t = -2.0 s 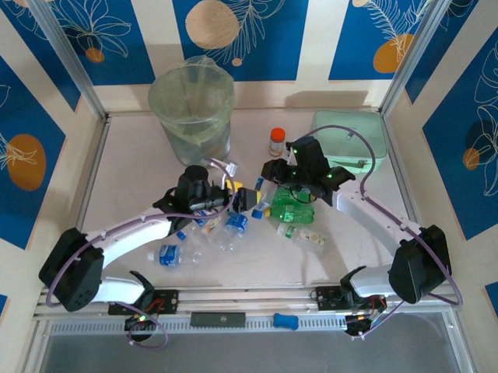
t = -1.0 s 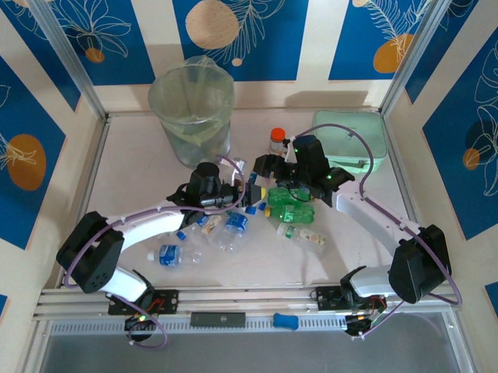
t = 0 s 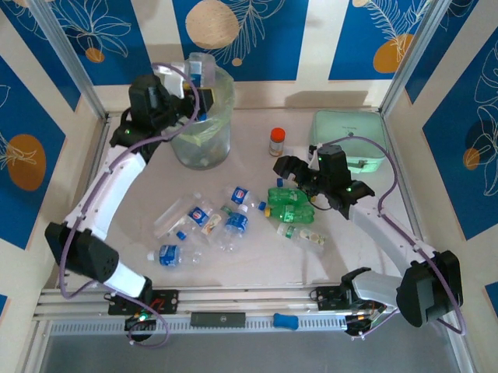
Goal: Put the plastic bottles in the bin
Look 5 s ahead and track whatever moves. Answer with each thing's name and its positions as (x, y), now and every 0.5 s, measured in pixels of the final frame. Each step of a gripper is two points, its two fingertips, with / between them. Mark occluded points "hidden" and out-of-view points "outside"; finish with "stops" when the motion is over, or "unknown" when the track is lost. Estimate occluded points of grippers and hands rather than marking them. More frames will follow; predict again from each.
clear bottle with blue cap: (201, 83) (196, 81) (198, 105) (199, 134) stops
clear unlabeled bottle: (176, 216) (176, 216) (176, 216) (176, 216) (176, 216) (176, 216) (173, 213) (172, 211) (171, 208) (162, 161) (171, 92)
robot's left gripper: (197, 88)/(211, 91) (193, 86)/(206, 88) (188, 100)/(208, 104) (180, 104)/(202, 106) (166, 170)/(191, 169) (159, 218)/(184, 211) (158, 218)/(184, 213) (163, 214)/(184, 210) (167, 213)/(181, 210) (155, 170)/(170, 168) (161, 97)/(176, 97)
robot's right gripper: (276, 166)/(294, 178) (273, 167)/(291, 179) (273, 169)/(292, 181) (269, 171)/(288, 183) (260, 177)/(279, 189) (257, 175)/(275, 186) (256, 173)/(275, 184) (257, 173)/(275, 185) (258, 173)/(276, 184) (259, 173)/(277, 185) (262, 169)/(280, 181)

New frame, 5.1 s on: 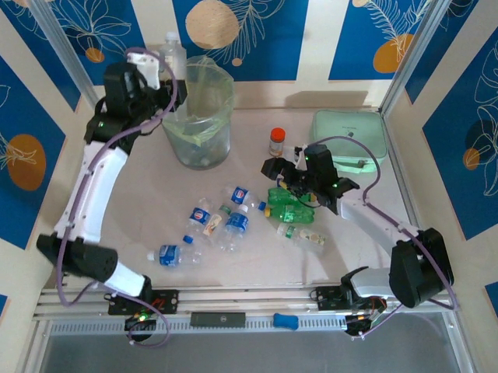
clear unlabeled bottle: (174, 78) (182, 83) (189, 93) (195, 124) (195, 131) stops
clear bottle with green neck band: (303, 236) (303, 236) (303, 236) (303, 236) (303, 236) (303, 236) (305, 238) (303, 247) (297, 246) (290, 242) (282, 216)
robot's left gripper: (167, 82)/(182, 83) (178, 72)/(192, 76) (175, 90)/(191, 97) (172, 84)/(200, 96) (188, 113)/(216, 120) (212, 169)/(232, 169) (227, 177)/(245, 176) stops
robot's right gripper: (264, 169)/(281, 181) (273, 172)/(291, 184) (276, 173)/(294, 185) (277, 175)/(295, 188) (276, 180)/(295, 193) (285, 203)/(309, 213) (297, 223)/(324, 233) (291, 239)/(318, 248) (284, 246)/(310, 251) (285, 244)/(300, 244) (270, 209)/(284, 211)

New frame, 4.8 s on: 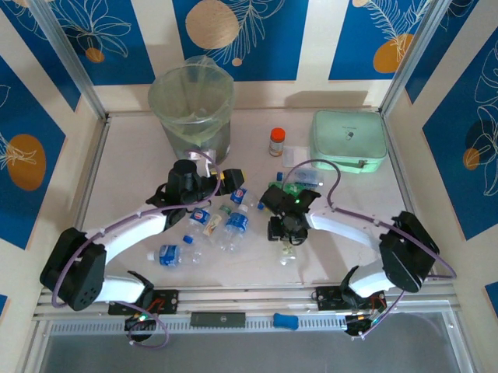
clear bottle with green neck band: (286, 239) (277, 180) (266, 178) (266, 178) (265, 176) (247, 155) (204, 83) (199, 90) (199, 103) (203, 116) (204, 117)
robot's left gripper: (226, 175)/(244, 174) (231, 180)/(249, 180) (256, 187)/(272, 190) (263, 187)/(274, 190) (260, 189)/(270, 191) (240, 167)/(252, 170) (198, 97)/(214, 101) (185, 93)/(201, 95) (180, 106)/(204, 109) (174, 109)/(201, 111) (181, 174)/(200, 170)
robot's right gripper: (277, 236)/(292, 235) (272, 175)/(284, 181) (264, 165)/(274, 171) (265, 169)/(275, 176) (270, 165)/(285, 175) (283, 162)/(299, 174) (283, 170)/(298, 182) (290, 172)/(306, 184) (288, 179)/(306, 190) (268, 190)/(289, 197) (237, 212)/(259, 217)

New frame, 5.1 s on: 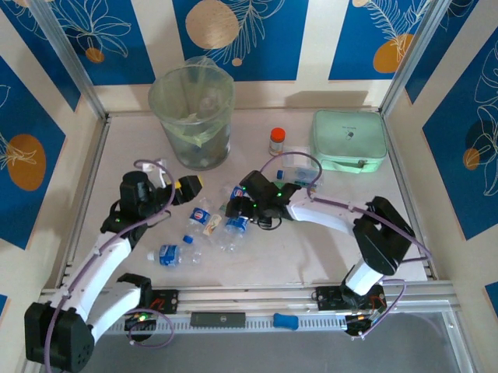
blue-label water bottle: (233, 229) (233, 231) (237, 231) (240, 230) (251, 207) (261, 184) (260, 183) (262, 183) (248, 152) (234, 122) (221, 114)
robot's left gripper: (182, 183)/(200, 179) (183, 200)/(199, 193) (189, 199)/(205, 192) (193, 198)/(210, 191) (219, 189)/(236, 188) (242, 189)/(258, 192) (253, 194)/(264, 197) (256, 194)/(265, 195) (253, 191)/(262, 193) (234, 142)/(244, 147) (195, 94)/(209, 98)
robot's right gripper: (232, 214)/(255, 219) (227, 217)/(247, 223) (230, 220)/(248, 226) (233, 220)/(247, 225) (251, 184)/(264, 190) (254, 174)/(267, 180) (253, 173)/(265, 179) (255, 172)/(268, 178) (265, 160)/(284, 171) (279, 174)/(297, 186) (281, 179)/(298, 191)

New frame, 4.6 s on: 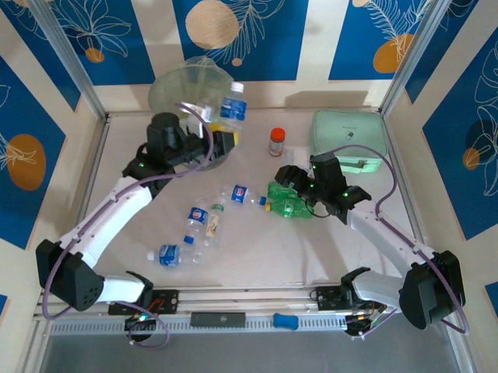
blue-label water bottle: (231, 116) (219, 113) (207, 111) (195, 109) (181, 115) stops
green bottle with yellow cap: (290, 207) (290, 207) (290, 207) (290, 207) (290, 207) (290, 207) (290, 207) (288, 221) (280, 232) (280, 234) (284, 214)
robot's left gripper: (225, 129)/(236, 134) (190, 91)/(204, 94) (190, 105)/(203, 106) (187, 107)/(207, 108) (183, 113)/(204, 113) (191, 166)/(207, 161) (216, 181)/(231, 174) (230, 182)/(244, 174) (229, 181)/(244, 175) (226, 184)/(243, 178) (228, 184)/(246, 181)
robot's right gripper: (279, 176)/(298, 189) (281, 179)/(299, 192) (285, 181)/(303, 193) (286, 180)/(304, 193) (284, 180)/(306, 190) (274, 184)/(297, 188) (273, 192)/(298, 194) (269, 209)/(294, 209) (264, 222)/(285, 218) (266, 226)/(284, 222) (266, 212)/(281, 211)

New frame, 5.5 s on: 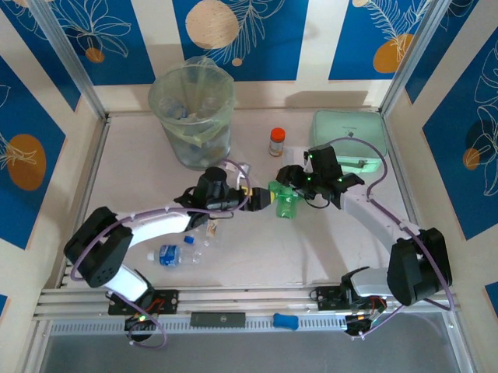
green bottle with yellow cap: (288, 194) (285, 194) (285, 194) (268, 177) (240, 108) (199, 81) (190, 82) (192, 102) (195, 115) stops
robot's left gripper: (256, 193)/(273, 195) (280, 204)/(293, 207) (283, 205)/(292, 207) (266, 190)/(275, 191) (238, 123)/(251, 126) (186, 89)/(202, 92) (177, 94)/(194, 99) (171, 98)/(197, 107) (157, 102)/(187, 107) (156, 171)/(183, 167) (146, 189)/(168, 175)
robot's right gripper: (279, 179)/(291, 186) (278, 178)/(288, 187) (278, 176)/(290, 187) (295, 167)/(310, 181) (290, 175)/(305, 189) (289, 177)/(304, 190) (291, 177)/(307, 190) (290, 178)/(306, 191) (288, 179)/(304, 191) (258, 190)/(279, 196) (193, 237)/(210, 222)

